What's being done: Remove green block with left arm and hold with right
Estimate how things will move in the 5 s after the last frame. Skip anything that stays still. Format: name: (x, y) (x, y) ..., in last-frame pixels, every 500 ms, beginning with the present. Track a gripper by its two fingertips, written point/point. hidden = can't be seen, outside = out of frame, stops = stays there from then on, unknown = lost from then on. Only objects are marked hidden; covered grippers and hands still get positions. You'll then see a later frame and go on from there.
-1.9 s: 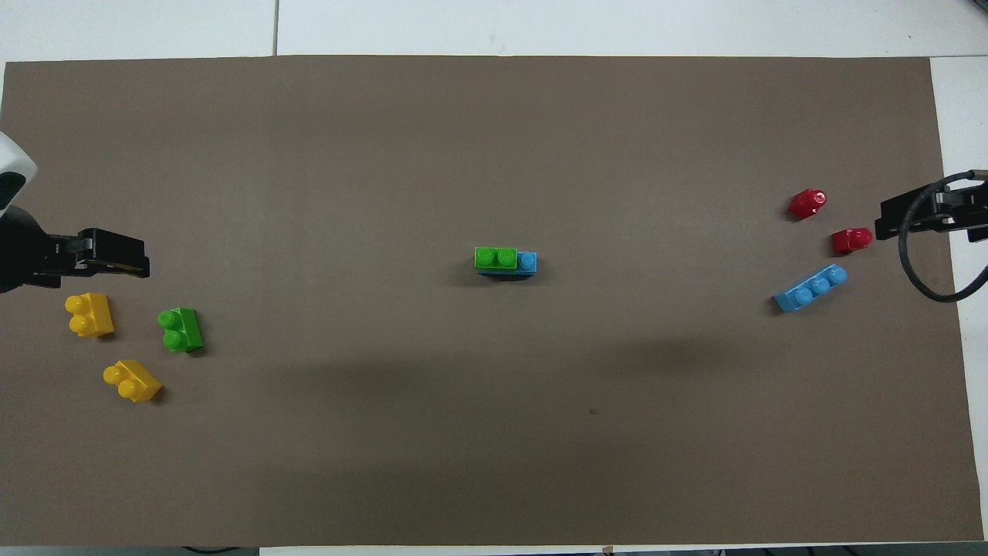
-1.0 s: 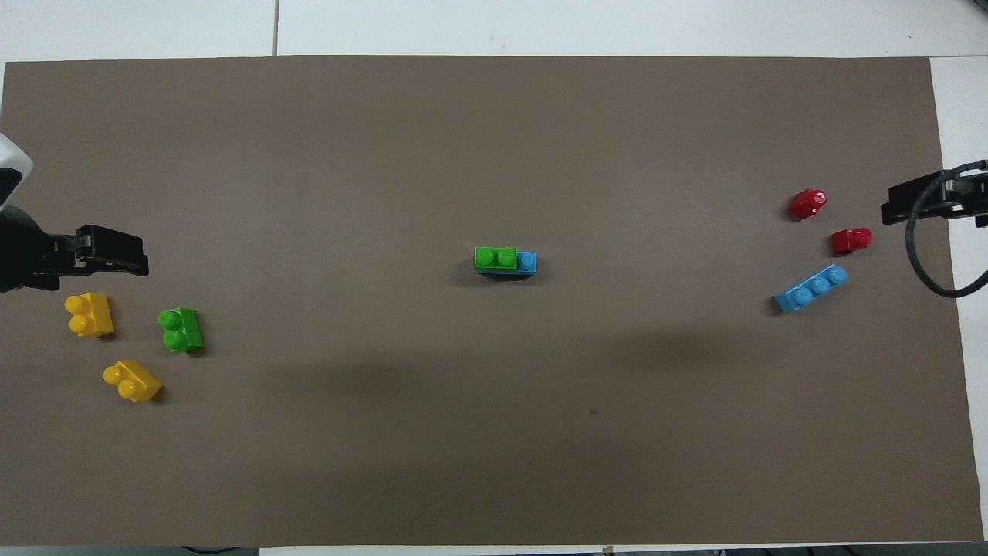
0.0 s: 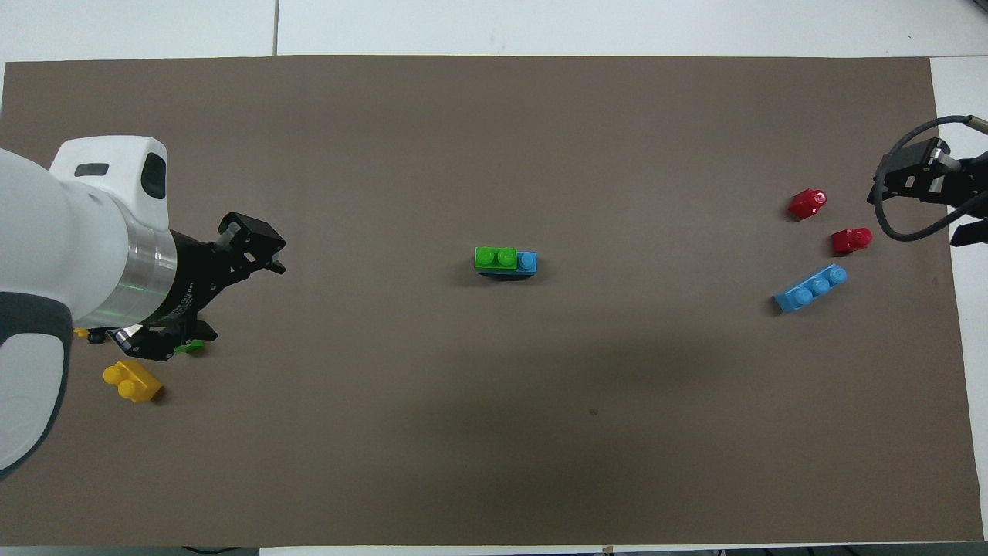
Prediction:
robot's left gripper: (270, 265)/(207, 325) (329, 281)/(290, 355) (378, 275)/(367, 355) (415, 276)/(412, 349) (451, 267)/(455, 333) (468, 254)/(473, 316) (483, 235)/(491, 294) (481, 228)/(490, 285) (482, 225)/(493, 281) (480, 228)/(490, 283) (479, 232)/(489, 287)
robot's right gripper: (956, 233)/(877, 195) (930, 255)/(867, 194) (863, 271)/(831, 195) (791, 287)/(770, 211) (723, 274)/(709, 203) (652, 251)/(647, 185) (596, 258)/(594, 196) (582, 273)/(580, 213) (561, 284)/(560, 227) (539, 284)/(539, 229) (528, 285)/(528, 232)

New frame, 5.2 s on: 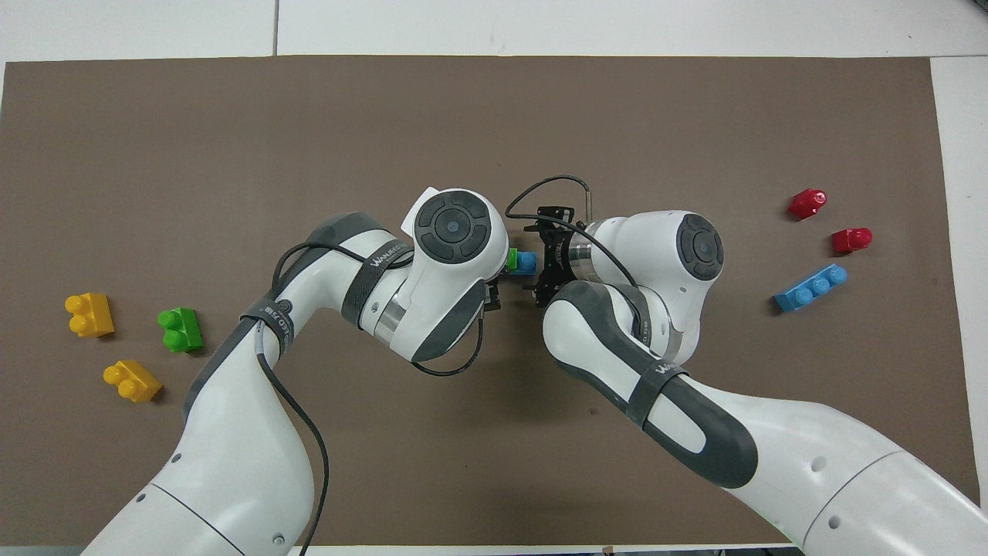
green block: (496, 258) (496, 258) (497, 254) (493, 253) (494, 253) (491, 252) (463, 242) (380, 246) (292, 252) (228, 267) (195, 272)
long blue block: (508, 264) (508, 264) (508, 257) (502, 256) (503, 256) (503, 256) (503, 254) (574, 222) (699, 195) (752, 210) (759, 219)
robot's left gripper: (479, 233)/(489, 287) (480, 233)/(489, 287) (480, 234)/(490, 288) (480, 233)/(491, 287) (482, 243)/(486, 267) (481, 241)/(484, 262) (444, 233)/(448, 257) (373, 235)/(370, 257) (284, 238)/(275, 259) (229, 250)/(216, 268) (194, 252)/(179, 268)
robot's right gripper: (528, 283)/(529, 230) (526, 281)/(527, 234) (524, 264)/(525, 245) (520, 266)/(520, 246) (521, 265)/(521, 246) (521, 262)/(521, 242) (522, 261)/(523, 242) (565, 222)/(565, 201) (721, 206)/(718, 184) (762, 218)/(759, 198) (769, 226)/(765, 207)

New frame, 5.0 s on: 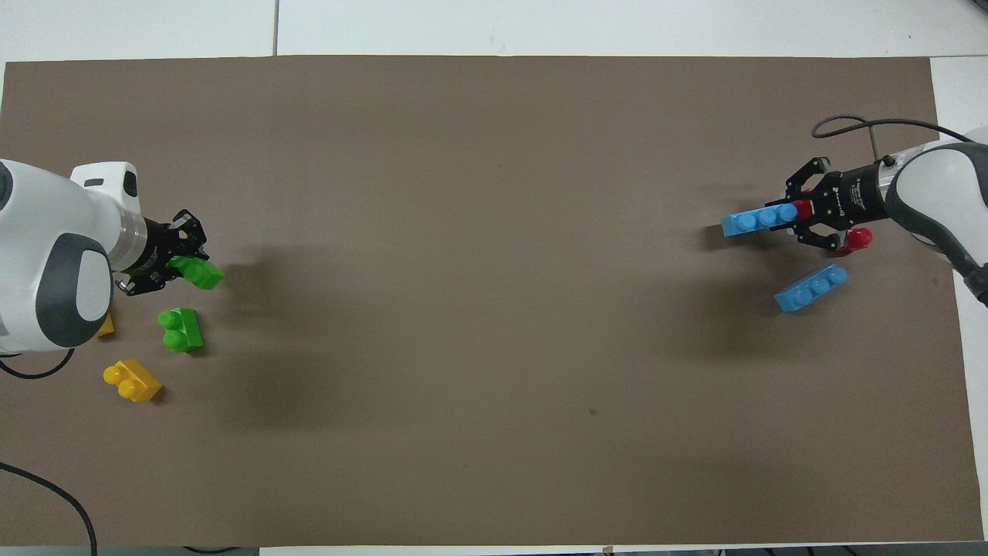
robot's left gripper: (195, 253)/(180, 268) (193, 248)/(179, 263) (196, 245)/(182, 260) (196, 241)/(183, 256) (205, 230)/(174, 265) (199, 223)/(163, 262) (176, 200)/(130, 239) (153, 208)/(80, 224) (149, 238)/(71, 254) (154, 252)/(72, 266) (155, 256)/(73, 265)
robot's right gripper: (770, 226)/(766, 207) (763, 230)/(759, 211) (764, 232)/(759, 208) (783, 233)/(774, 181) (803, 208)/(786, 147) (815, 199)/(766, 151) (842, 222)/(767, 199) (849, 227)/(766, 230) (905, 230)/(817, 237) (918, 227)/(828, 233) (924, 229)/(835, 234)

